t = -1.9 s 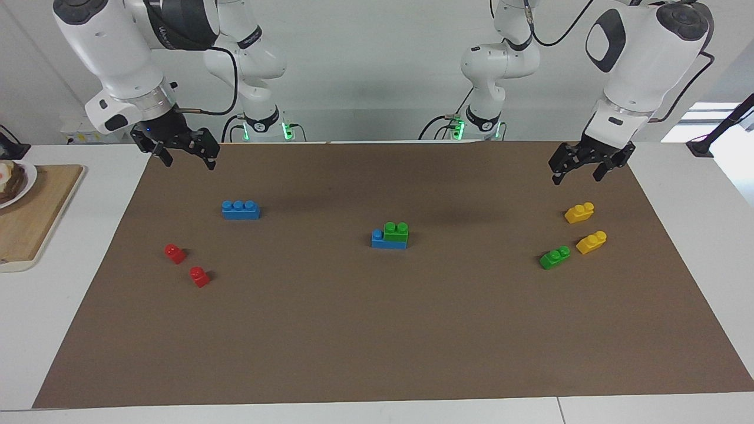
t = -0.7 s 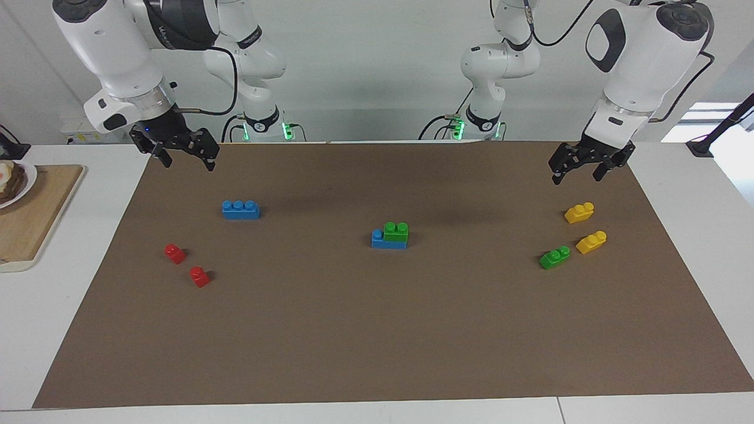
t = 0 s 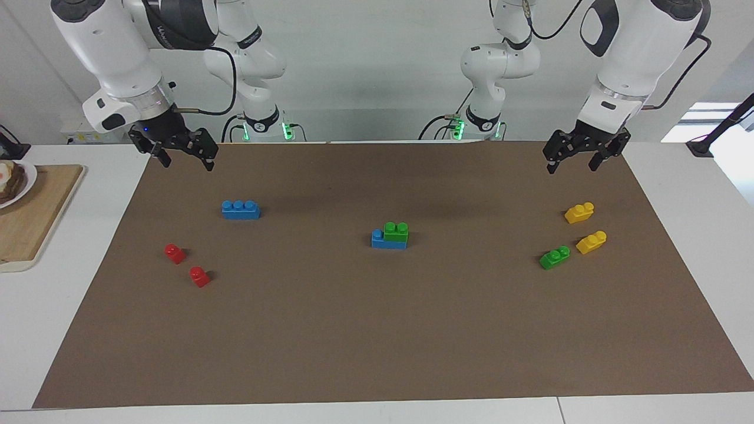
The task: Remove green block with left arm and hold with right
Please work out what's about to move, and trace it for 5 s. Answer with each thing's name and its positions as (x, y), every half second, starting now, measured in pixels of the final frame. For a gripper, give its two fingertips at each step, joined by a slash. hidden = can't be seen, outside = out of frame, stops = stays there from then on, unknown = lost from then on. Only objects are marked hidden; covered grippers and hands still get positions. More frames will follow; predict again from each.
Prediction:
robot's left gripper: (553, 170)/(592, 167) (544, 168)/(580, 162) (524, 175)/(549, 160) (487, 195)/(500, 172) (463, 217)/(465, 190) (437, 227)/(435, 199) (416, 231)/(413, 203) (401, 238)/(398, 210) stops
robot's right gripper: (169, 164)/(209, 168) (167, 167)/(207, 171) (184, 161)/(213, 177) (224, 159)/(235, 184) (266, 172)/(267, 201) (305, 191)/(307, 222) (335, 208)/(336, 239) (355, 217)/(357, 246) (364, 227)/(366, 255) (373, 229)/(376, 257) (376, 233)/(380, 260)

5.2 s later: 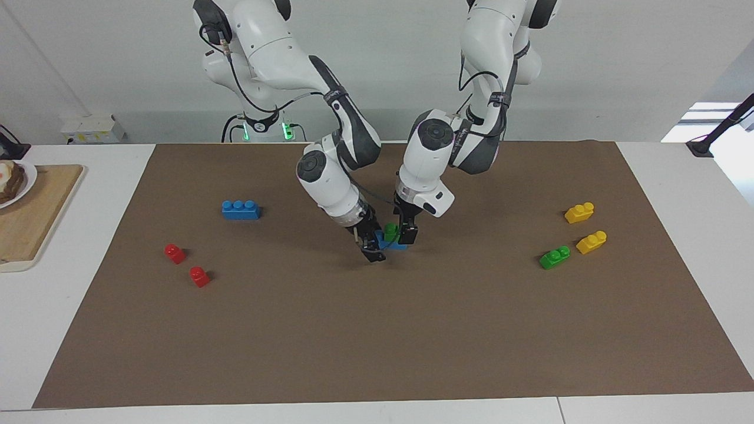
green block: (396, 233) (397, 236) (394, 238) (392, 239) (393, 237) (394, 237) (418, 240) (466, 214) (510, 199) (536, 205) (537, 210)
long blue block: (389, 240) (390, 243) (387, 244) (385, 245) (387, 244) (388, 244) (388, 244) (385, 245) (334, 249) (261, 255) (236, 258)
robot's left gripper: (402, 243)/(397, 216) (404, 244)/(398, 217) (404, 245)/(398, 218) (402, 251)/(394, 223) (398, 246)/(394, 235) (397, 246)/(394, 235) (421, 249)/(419, 238) (471, 224)/(473, 213) (505, 207)/(513, 201) (530, 208)/(541, 207) (528, 218)/(538, 216)
robot's right gripper: (379, 233)/(382, 260) (382, 239)/(383, 256) (381, 247)/(382, 255) (381, 247)/(381, 255) (382, 248)/(382, 255) (382, 248)/(382, 255) (382, 248)/(382, 255) (379, 250)/(379, 257) (330, 253)/(330, 261) (233, 263)/(232, 271) (226, 263)/(224, 272)

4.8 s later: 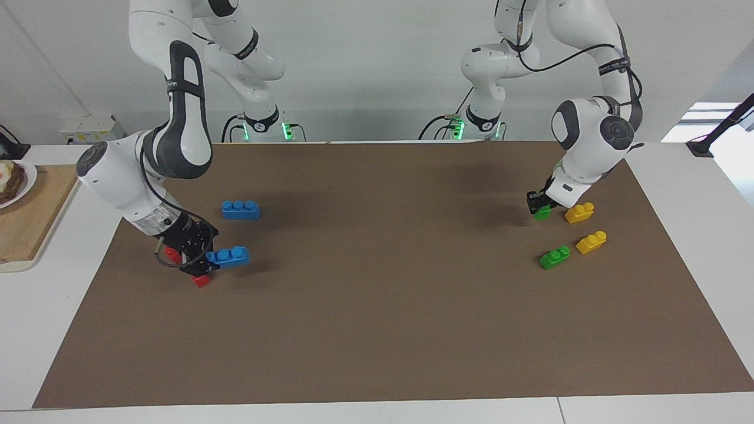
long blue block: (229, 258) (244, 258) (256, 258) stops
robot's left gripper: (533, 212)/(544, 211) (524, 218)/(534, 217) (519, 218)/(540, 216) (529, 215)/(558, 212) (538, 206)/(569, 203) (549, 191)/(582, 188) (559, 177)/(594, 174) (549, 180)/(586, 179) (534, 179)/(572, 179) (543, 172)/(580, 171) (542, 168)/(579, 165)
robot's right gripper: (220, 262)/(218, 271) (235, 263)/(233, 272) (249, 261)/(247, 269) (249, 261)/(247, 269) (250, 261)/(248, 269) (250, 257)/(247, 272) (251, 241)/(247, 268) (234, 223)/(232, 250) (208, 208)/(219, 229) (184, 174)/(217, 183) (171, 167)/(211, 170)

